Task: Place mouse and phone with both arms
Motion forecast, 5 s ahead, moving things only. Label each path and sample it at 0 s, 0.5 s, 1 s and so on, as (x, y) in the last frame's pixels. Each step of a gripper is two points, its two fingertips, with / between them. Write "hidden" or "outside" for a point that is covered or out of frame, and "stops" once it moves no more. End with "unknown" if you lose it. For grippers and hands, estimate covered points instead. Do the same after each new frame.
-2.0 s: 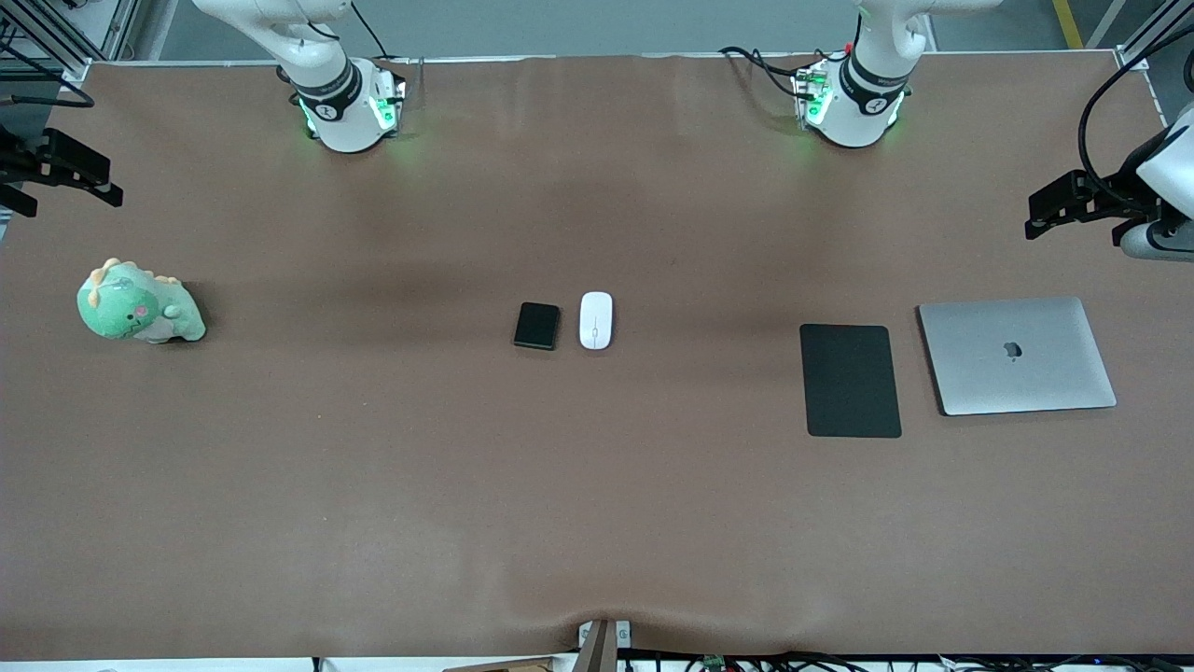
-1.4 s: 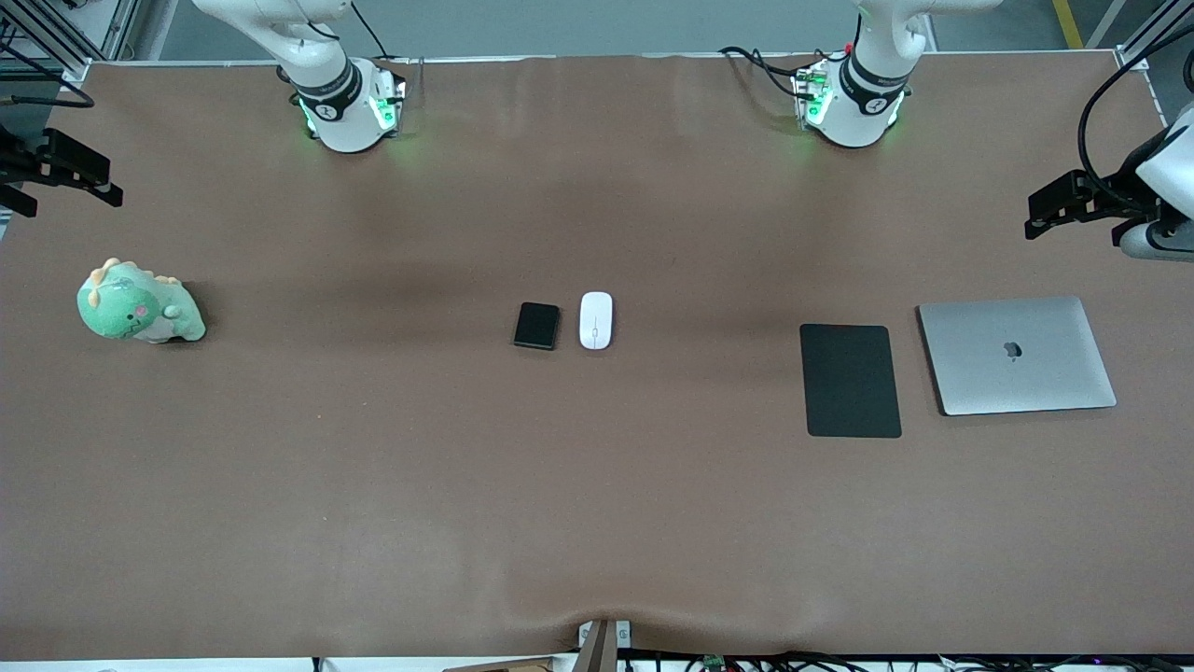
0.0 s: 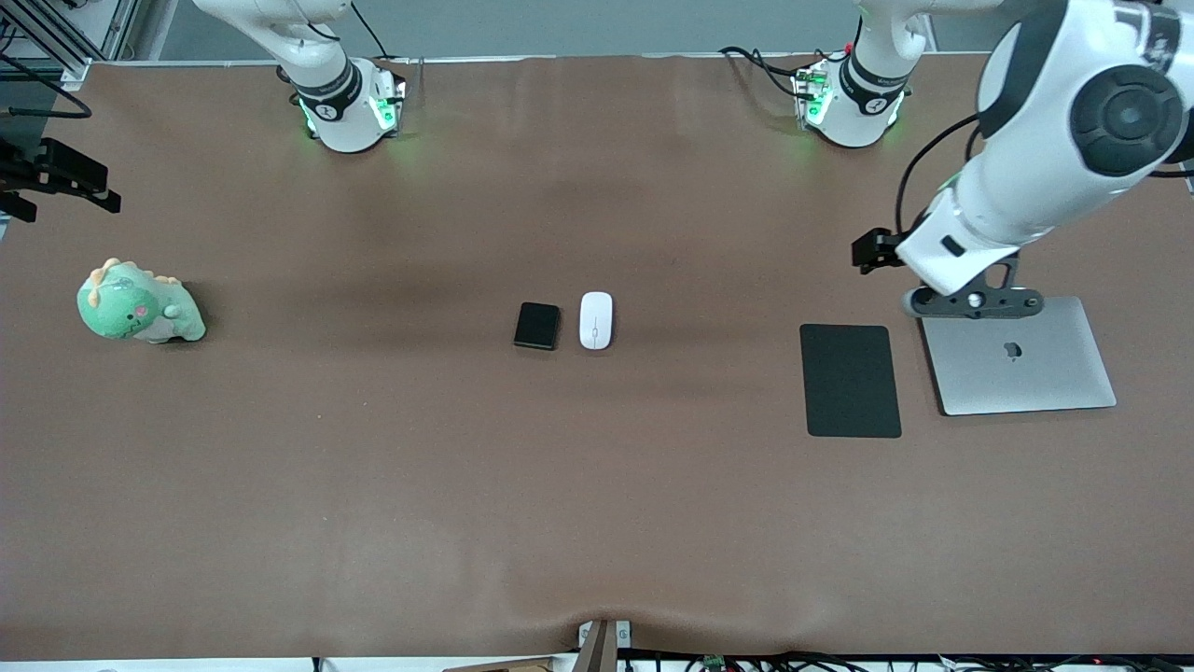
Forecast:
robot's left gripper: (863, 269)/(933, 269) (776, 280)/(840, 275) (720, 284)/(781, 277) (678, 295)/(735, 286) (638, 304)/(693, 293) (597, 305)/(649, 297) (581, 307)/(631, 303) (584, 308)/(632, 305) (576, 303)/(624, 302) (571, 308)/(617, 308) (578, 320)/(624, 321)

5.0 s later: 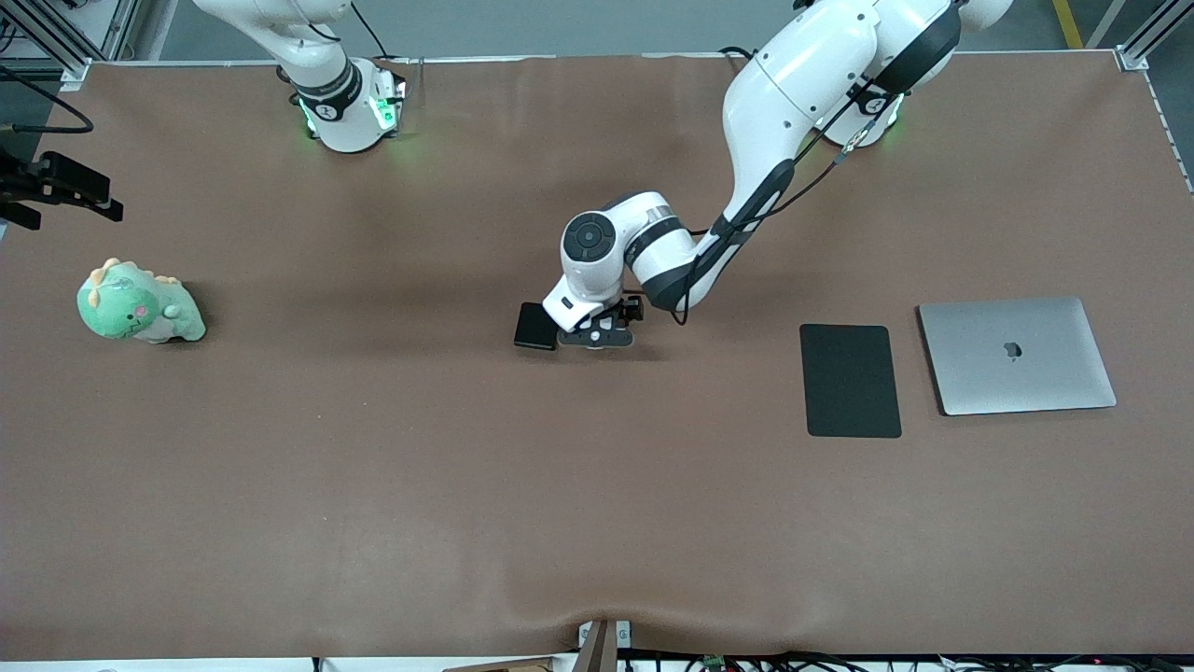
white computer mouse: (595, 319) (595, 319) (604, 329) (627, 340) hidden (779, 370) (830, 369) (874, 369) (887, 378) (874, 392) (861, 393)
robot's left gripper: (578, 320)/(624, 321) (584, 323)/(613, 324) (588, 331)/(618, 331) (608, 343)/(641, 340) (677, 371)/(712, 363) (768, 387)/(804, 376) (822, 389)/(860, 383) (858, 377)/(896, 377) (888, 380)/(925, 384) (855, 396)/(889, 401) (839, 395)/(870, 400)
robot's right gripper: (41, 222)/(119, 214) (42, 223)/(119, 215) (54, 224)/(129, 215) (82, 237)/(153, 227) (161, 275)/(227, 260) (215, 300)/(275, 287) (270, 315)/(328, 307) (316, 331)/(372, 327) (362, 347)/(416, 345) (383, 363)/(434, 363) (416, 371)/(466, 369)

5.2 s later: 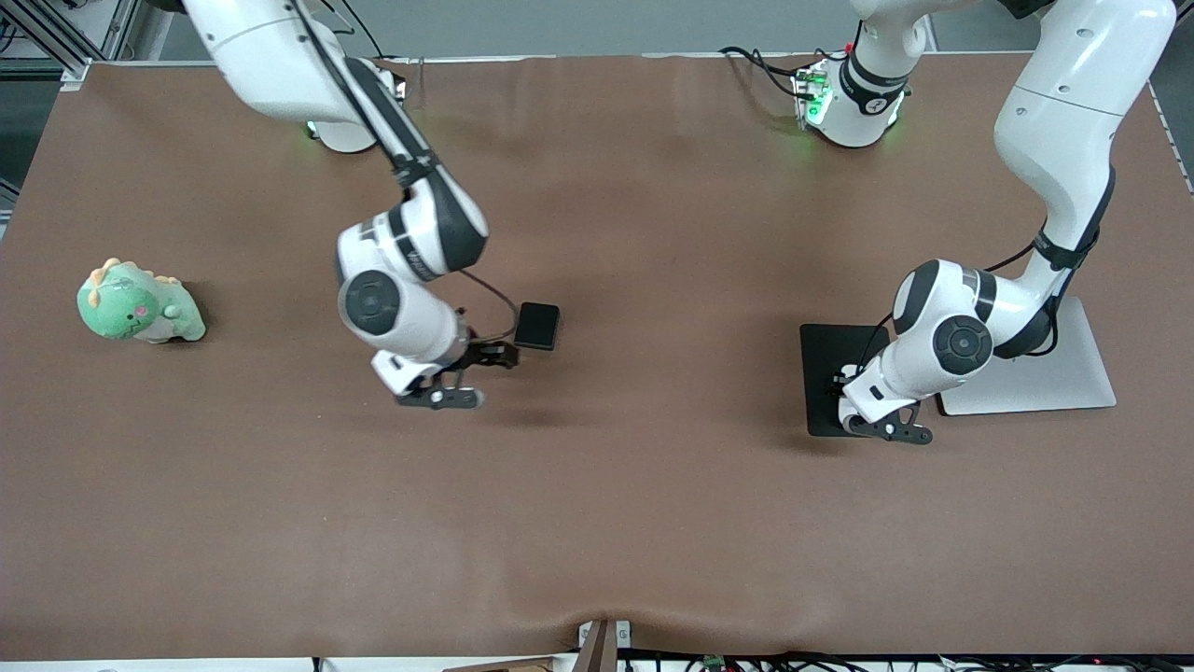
small black phone: (537, 325) (537, 325) (537, 325) (537, 325) (523, 330) (503, 336) (449, 334) (395, 331) (340, 327) (285, 323) (271, 319)
robot's left gripper: (838, 396)/(869, 401) (833, 393)/(878, 400) (853, 390)/(906, 399) (876, 358)/(937, 366) (903, 344)/(969, 346) (943, 303)/(1016, 305) (998, 262)/(1074, 269) (1067, 216)/(1152, 225) (1085, 202)/(1173, 212) (1057, 210)/(1142, 210) (1040, 222)/(1122, 218)
robot's right gripper: (459, 362)/(509, 362) (502, 335)/(549, 342) (509, 326)/(554, 334) (514, 323)/(558, 331) (518, 323)/(555, 331) (485, 330)/(521, 342) (433, 337)/(470, 346) (373, 328)/(410, 333) (289, 331)/(326, 332) (242, 322)/(281, 322) (254, 313)/(291, 315)

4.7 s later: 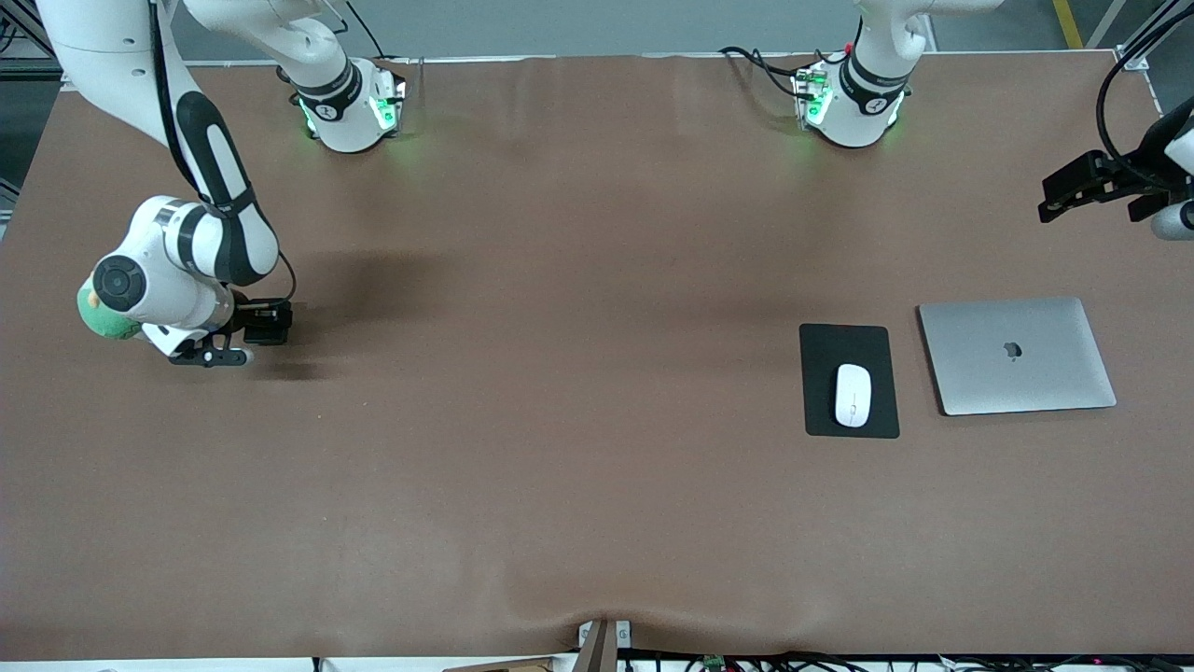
robot's left gripper: (1045, 216)/(1128, 214) (1040, 221)/(1122, 218) (1043, 217)/(1123, 215) (1045, 220)/(1125, 217) (1047, 222)/(1126, 218) (1046, 232)/(1125, 228) (1051, 231)/(1131, 229) (1059, 227)/(1142, 231) stops
robot's right gripper: (246, 321)/(284, 321) (259, 310)/(295, 313) (257, 309)/(300, 311) (236, 316)/(282, 317) (173, 332)/(227, 329) (166, 344)/(224, 335) (69, 308)/(136, 297) outside/(69, 258) outside/(64, 206) (25, 175)/(95, 173) (23, 177)/(102, 175)

